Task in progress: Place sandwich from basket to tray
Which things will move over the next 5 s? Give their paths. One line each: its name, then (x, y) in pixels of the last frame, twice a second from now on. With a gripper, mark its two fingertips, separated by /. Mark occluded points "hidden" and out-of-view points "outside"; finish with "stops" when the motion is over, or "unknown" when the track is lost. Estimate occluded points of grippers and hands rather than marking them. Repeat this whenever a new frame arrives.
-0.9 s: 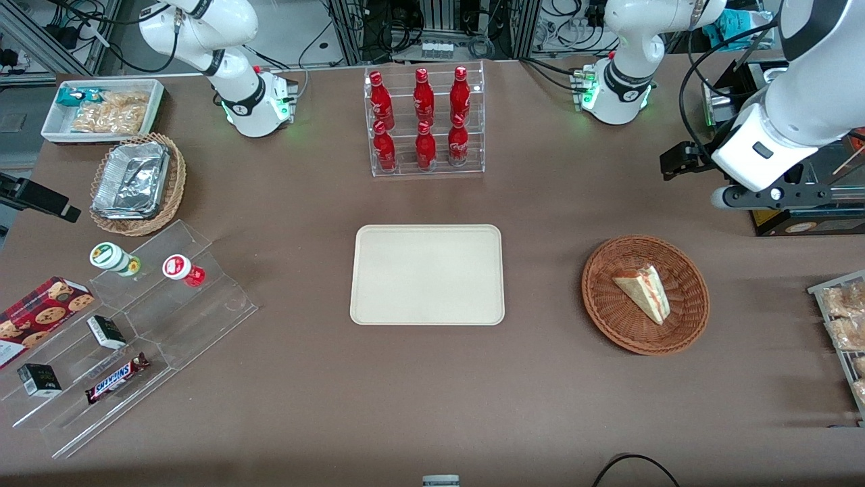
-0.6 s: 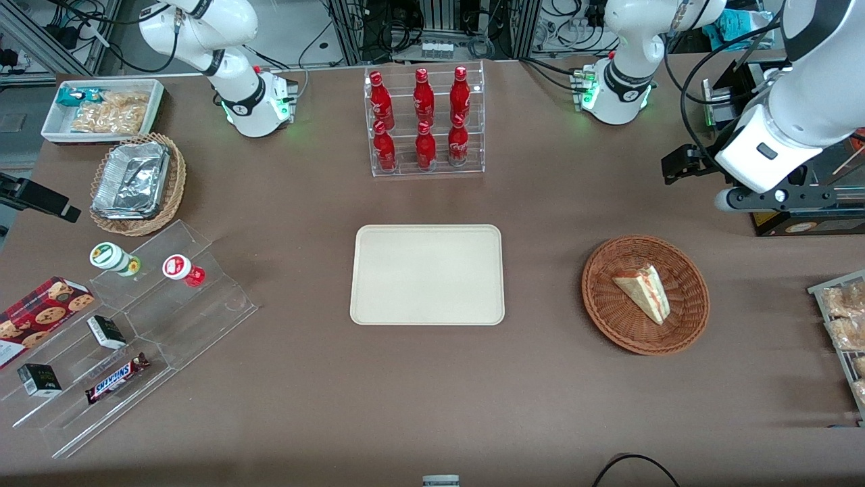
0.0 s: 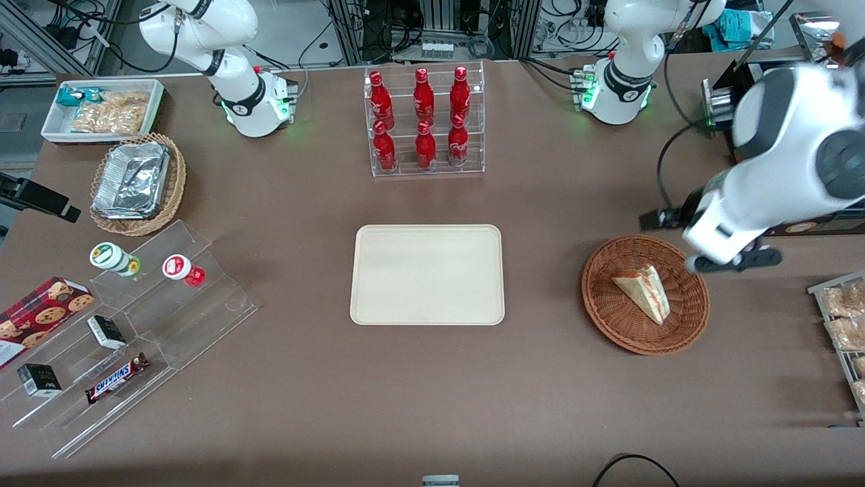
triangular sandwich: (646, 291) (646, 291) (646, 291) (640, 292) (632, 293) (572, 274) (513, 255) (468, 264) (454, 266) (448, 264) (441, 263)
robot gripper: (691, 262)/(708, 262) (669, 284)/(683, 295) (673, 289)/(686, 303) (660, 289)/(671, 304) (645, 289)/(654, 305) (575, 273)/(590, 282) (505, 258)/(526, 259) (457, 267)/(479, 267) (456, 271)/(478, 270) (464, 271)/(487, 270) (473, 271)/(497, 269)

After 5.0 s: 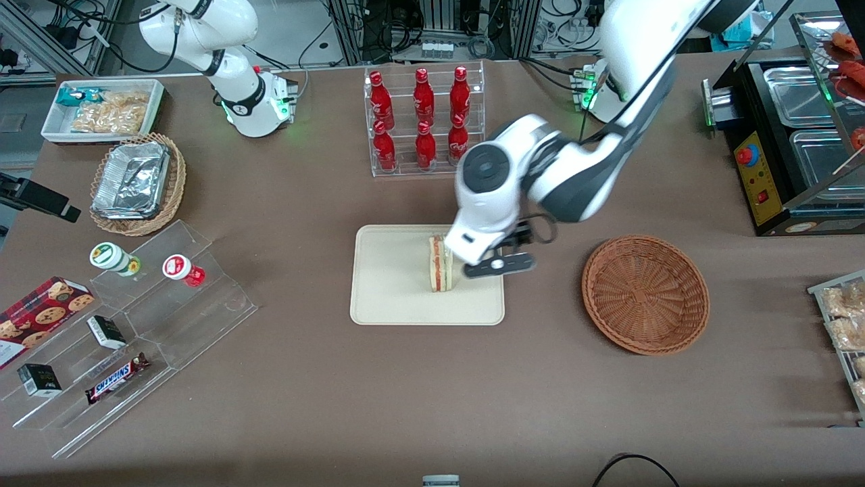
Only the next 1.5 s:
robot gripper: (473, 271)/(497, 269) (562, 231)/(585, 230) (650, 192)/(673, 192) (699, 170)/(720, 170)

